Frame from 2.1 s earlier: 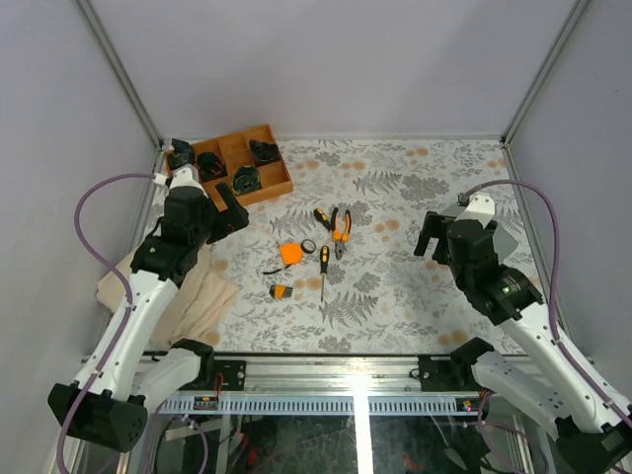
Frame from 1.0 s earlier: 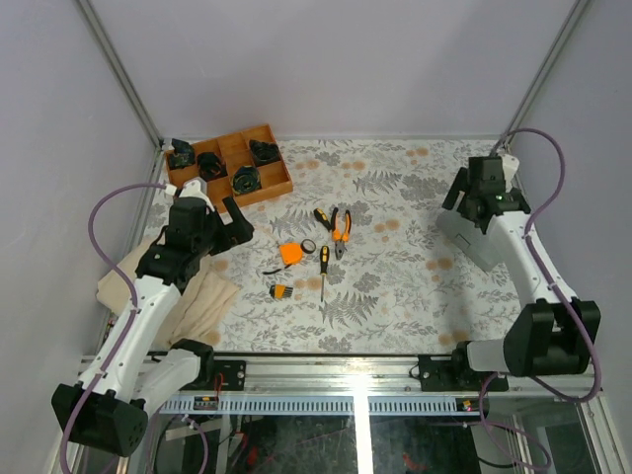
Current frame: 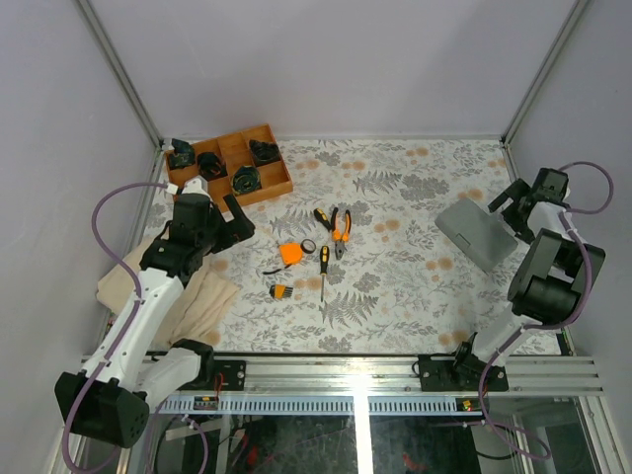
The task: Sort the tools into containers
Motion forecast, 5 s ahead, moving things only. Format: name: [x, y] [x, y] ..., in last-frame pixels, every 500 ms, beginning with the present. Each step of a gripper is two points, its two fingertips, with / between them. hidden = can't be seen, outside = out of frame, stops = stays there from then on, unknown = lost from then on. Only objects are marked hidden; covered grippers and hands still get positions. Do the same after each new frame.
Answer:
grey plastic tool case: [476, 234] [471, 234] [454, 241] [442, 240] [431, 239] [416, 241] [394, 258] [380, 285] [379, 293] stops
robot's left gripper: [220, 238]/[252, 224] [224, 239]/[255, 225] [225, 239]/[256, 226] [225, 239]/[255, 225] [225, 240]/[256, 227] [235, 242]/[264, 231] [242, 247]/[269, 236] [292, 274]/[315, 269] [320, 293]/[340, 292] [337, 292]/[353, 291] [339, 292]/[353, 291]
robot's right gripper: [493, 211]/[516, 233] [482, 218]/[504, 239] [462, 233]/[482, 253] [435, 233]/[458, 248] [436, 218]/[459, 233] [416, 220]/[439, 231] [387, 238]/[409, 240] [374, 270]/[397, 271] [383, 276]/[408, 279] [382, 287]/[403, 292] [381, 286]/[399, 292]

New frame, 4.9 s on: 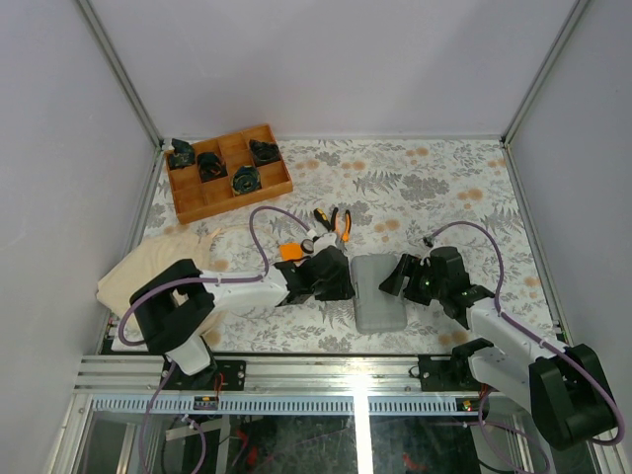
robot's left gripper: [339, 292]/[353, 291] [343, 284]/[356, 283] [344, 286]/[355, 285] [346, 286]/[355, 286] [357, 282]/[359, 282] [357, 281]/[357, 281] [322, 295]/[322, 295] [329, 282]/[337, 282] [342, 284]/[356, 284] [345, 285]/[358, 284] [353, 283]/[358, 283]
robot's right gripper: [381, 286]/[399, 292] [381, 286]/[399, 292] [381, 286]/[399, 292] [381, 286]/[399, 292] [386, 283]/[404, 290] [391, 280]/[407, 288] stops

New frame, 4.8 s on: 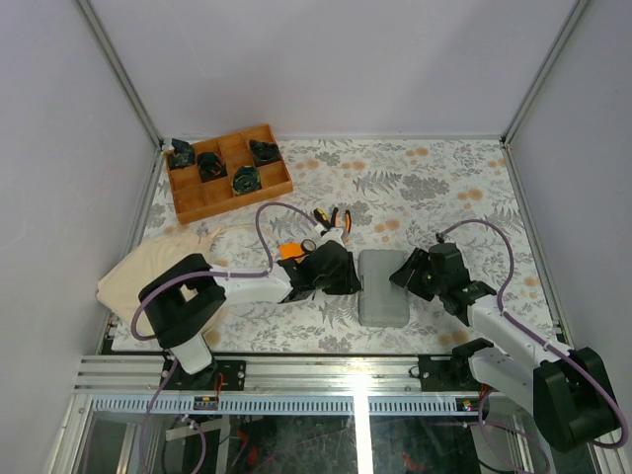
grey plastic tool case: [383, 288] [383, 289] [376, 288] [369, 286] [382, 293] [378, 300] [376, 310] [377, 306] [380, 299] [383, 291] [383, 291]
robot's left gripper: [350, 284]/[359, 284] [356, 282]/[357, 282] [355, 273]/[356, 273] [355, 267]/[356, 267] [359, 262]/[361, 262] [336, 283]/[337, 283] [324, 303]/[330, 303] [314, 287]/[324, 286] [300, 270]/[312, 269] [290, 267]/[304, 265] [292, 262]/[307, 260]
robot's right gripper: [393, 279]/[407, 286] [393, 278]/[407, 285] [404, 277]/[427, 287] [405, 271]/[427, 279] [407, 271]/[427, 278] [401, 280]/[416, 285] [401, 290]/[417, 295] [401, 281]/[418, 286] [400, 264]/[417, 267] [397, 242]/[416, 244] [400, 264]/[420, 266]

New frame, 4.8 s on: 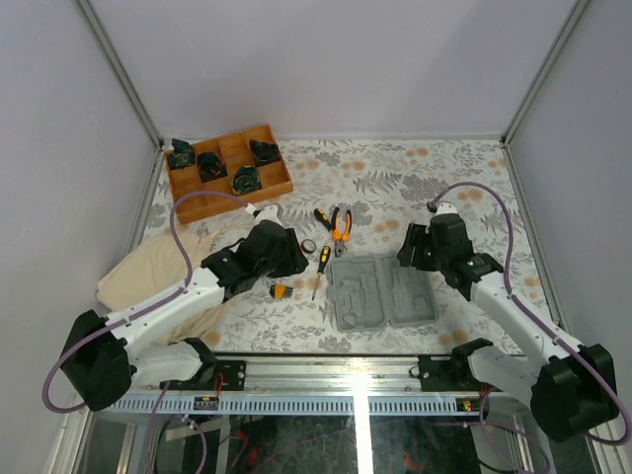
orange and black pliers: [341, 232] [341, 232] [341, 232] [341, 232] [341, 232] [341, 231] [338, 225] [330, 241] [323, 261] [323, 265] [322, 269]
robot's left gripper: [292, 263]/[306, 260] [296, 258]/[311, 255] [321, 233]/[336, 230] [330, 224]/[343, 222] [327, 222]/[336, 221] [330, 220]/[333, 220] [327, 204]/[330, 204] [318, 226]/[321, 226] [318, 244]/[321, 245] [322, 250]/[325, 252] [325, 254]/[327, 255]
robot's right gripper: [399, 254]/[418, 256] [400, 269]/[421, 272] [401, 277]/[421, 282] [401, 280]/[421, 286] [401, 282]/[420, 288] [401, 282]/[421, 288] [401, 265]/[424, 271] [383, 257]/[401, 243] [352, 271]/[361, 244] [336, 285]/[335, 260] [331, 285]/[330, 277]

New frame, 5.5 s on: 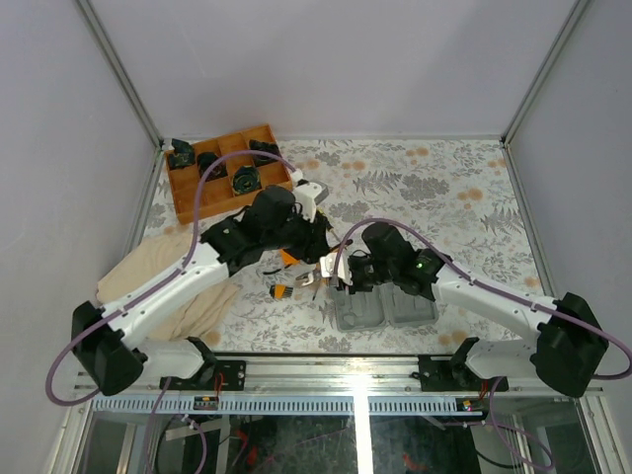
orange and black pliers: [324, 270] [344, 251] [347, 244] [340, 245] [332, 246] [323, 247] [318, 250] [313, 253] [310, 257] stops
robot's left gripper: [317, 243]/[329, 250] [292, 229]/[309, 232] [290, 231]/[309, 226] [293, 231]/[312, 223] [296, 232]/[314, 224] [305, 232]/[311, 230] [309, 230]/[310, 230] [302, 232]/[304, 232] stops
robot's right gripper: [334, 284]/[334, 279] [341, 266]/[344, 262] [343, 262]/[347, 260] [324, 266]/[327, 264] [318, 256]/[322, 254] [308, 261]/[312, 258] [302, 265]/[310, 259] [301, 269]/[322, 251] [321, 262]/[346, 244] [308, 259]/[335, 237] [297, 254]/[323, 233]

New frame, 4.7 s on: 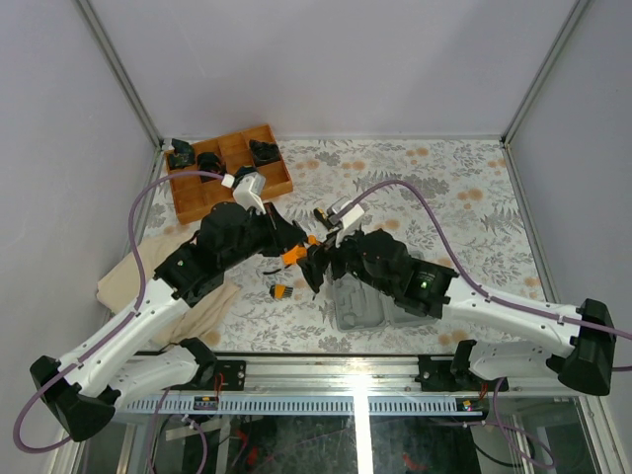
orange and black pliers: [311, 258] [311, 259] [311, 258] [311, 257] [313, 258] [324, 255] [373, 267] [396, 279] [403, 284] stops
robot's left gripper: [303, 232]/[305, 232] [304, 233]/[305, 233] [302, 233]/[304, 233] [302, 234]/[304, 234] [301, 234]/[304, 234] [296, 235]/[310, 234] [286, 242]/[309, 241] [303, 280]/[326, 278] [315, 285]/[338, 282] [317, 287]/[340, 285] [320, 288]/[343, 285]
robot's right gripper: [299, 258]/[326, 236] [293, 255]/[318, 235] [293, 256]/[309, 243] [292, 257]/[307, 244] [292, 257]/[308, 245] [307, 252]/[325, 243] [357, 261]/[377, 257] [389, 274]/[409, 274] stops

